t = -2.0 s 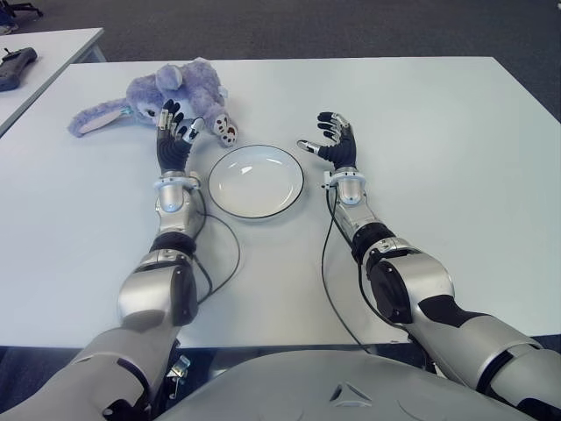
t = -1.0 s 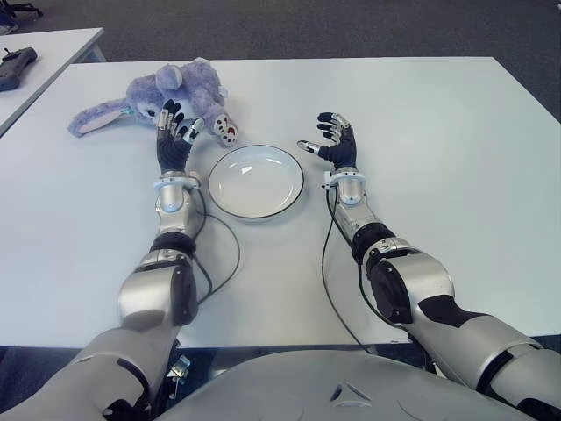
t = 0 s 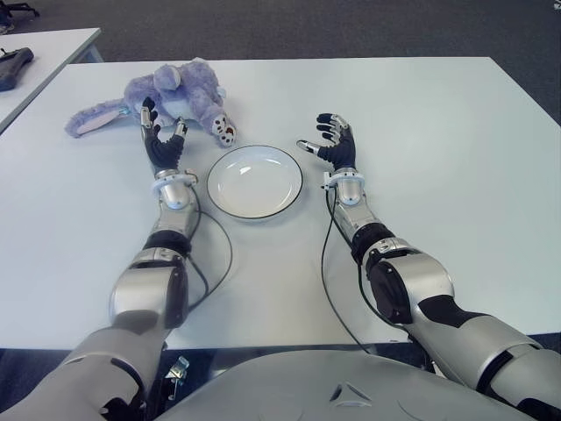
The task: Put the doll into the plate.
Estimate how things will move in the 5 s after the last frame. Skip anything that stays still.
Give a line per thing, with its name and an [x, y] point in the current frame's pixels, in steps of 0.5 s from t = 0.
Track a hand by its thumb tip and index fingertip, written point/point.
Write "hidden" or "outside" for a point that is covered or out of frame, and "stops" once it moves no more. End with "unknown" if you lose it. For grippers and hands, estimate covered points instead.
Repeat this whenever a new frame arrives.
left robot hand: [181, 119]/[147, 100] [168, 128]/[139, 103] [168, 135]/[144, 104] [163, 145]/[143, 112] [160, 153]/[147, 120] [168, 158]/[160, 124] [177, 160]/[174, 127] [186, 132]/[180, 92] [184, 124]/[178, 84] [182, 118]/[175, 78] [180, 117]/[172, 75]

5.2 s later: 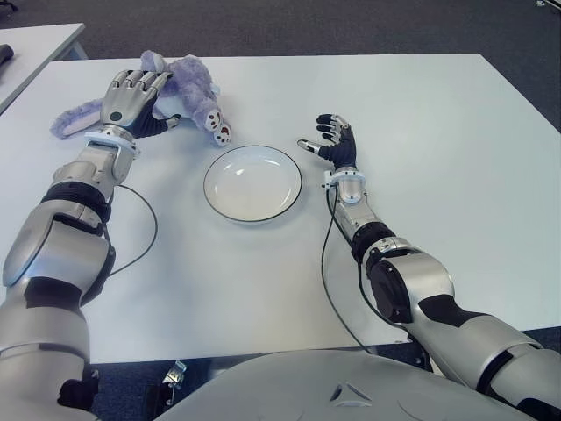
purple plush bunny doll: [154, 97] [158, 96] [159, 98] [162, 98] stops
left robot hand: [179, 116]/[171, 74] [195, 119]/[194, 78] [208, 123]/[210, 84] [215, 125]/[219, 86] [220, 127]/[225, 89] [223, 129]/[229, 93] [228, 129]/[237, 99] [229, 125]/[238, 101] stops

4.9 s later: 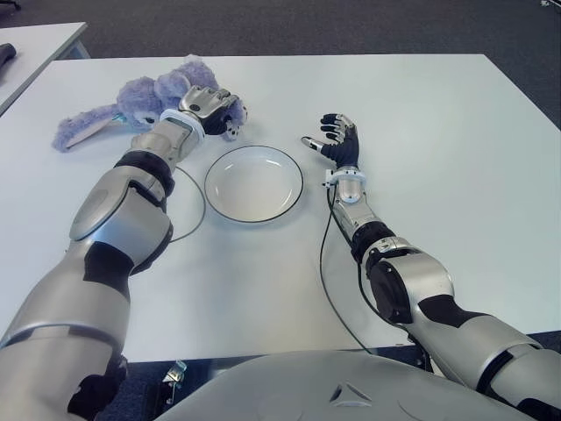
purple plush bunny doll: [164, 102] [163, 101] [163, 99] [163, 99] [163, 99] [163, 99] [161, 99] [157, 100] [146, 103] [136, 108] [129, 115]
left robot hand: [233, 125]/[238, 98] [235, 127]/[235, 99] [236, 130]/[237, 103] [238, 131]/[237, 103] [238, 131]/[237, 103] [236, 131]/[235, 104] [231, 132]/[233, 105] [224, 133]/[229, 106] [216, 130]/[223, 107] [209, 128]/[217, 107] [205, 125]/[214, 105]

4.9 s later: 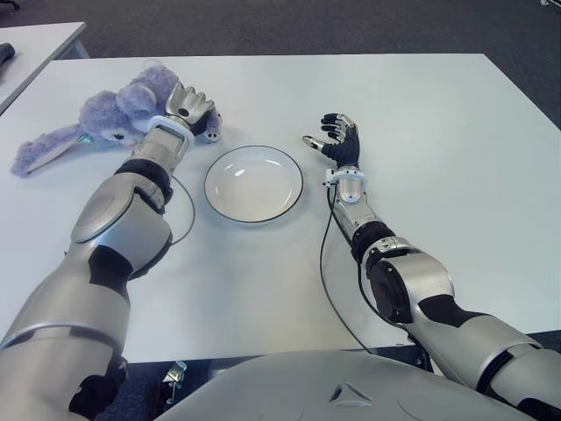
left robot hand: [205, 125]/[214, 105] [202, 122]/[212, 102] [201, 113]/[209, 95] [202, 102]/[209, 89] [208, 96]/[213, 87] [220, 98]/[226, 89] [233, 109]/[237, 87] [236, 125]/[238, 96] [228, 133]/[232, 108] [225, 135]/[229, 113] [225, 139]/[228, 116]

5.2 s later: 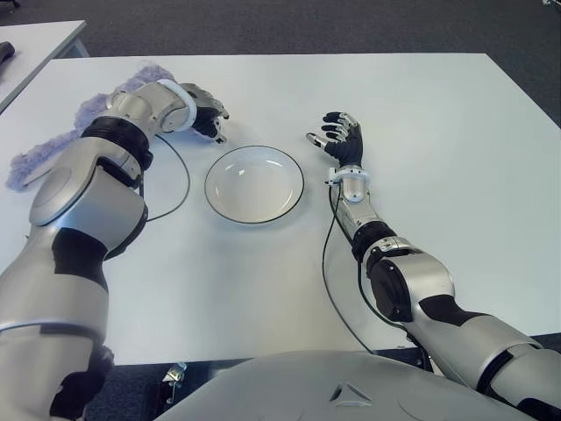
purple plush bunny doll: [127, 118] [127, 118] [127, 118] [127, 118] [127, 118] [127, 118] [125, 118] [124, 118] [120, 119] [116, 122] [111, 126]
left robot hand: [224, 140]/[227, 118] [218, 138]/[221, 114] [215, 137]/[217, 111] [215, 137]/[215, 109] [215, 136]/[213, 107] [215, 136]/[211, 106] [205, 139]/[206, 111] [197, 141]/[202, 114] [194, 139]/[199, 114] stops

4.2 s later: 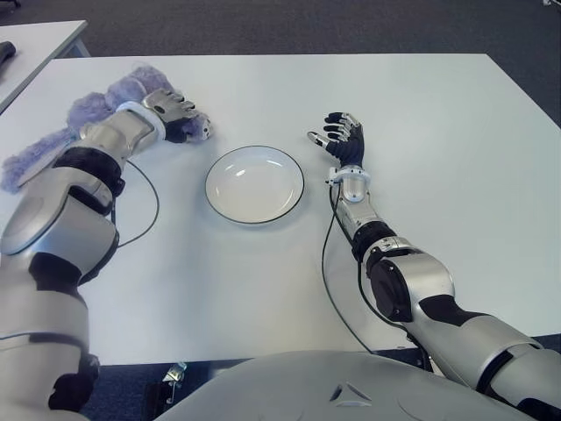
purple plush bunny doll: [119, 119] [114, 123] [109, 127] [105, 131] [102, 134] [98, 120] [108, 87] [119, 66] [138, 60] [178, 60] [215, 60]
left robot hand: [193, 138]/[197, 114] [192, 136]/[197, 115] [191, 135]/[197, 117] [190, 134]/[196, 117] [187, 131]/[193, 114] [177, 101]/[182, 82] [175, 60]/[177, 37] [180, 34]/[182, 10] [198, 27]/[203, 2] [238, 29]/[246, 4] [275, 33]/[288, 7]

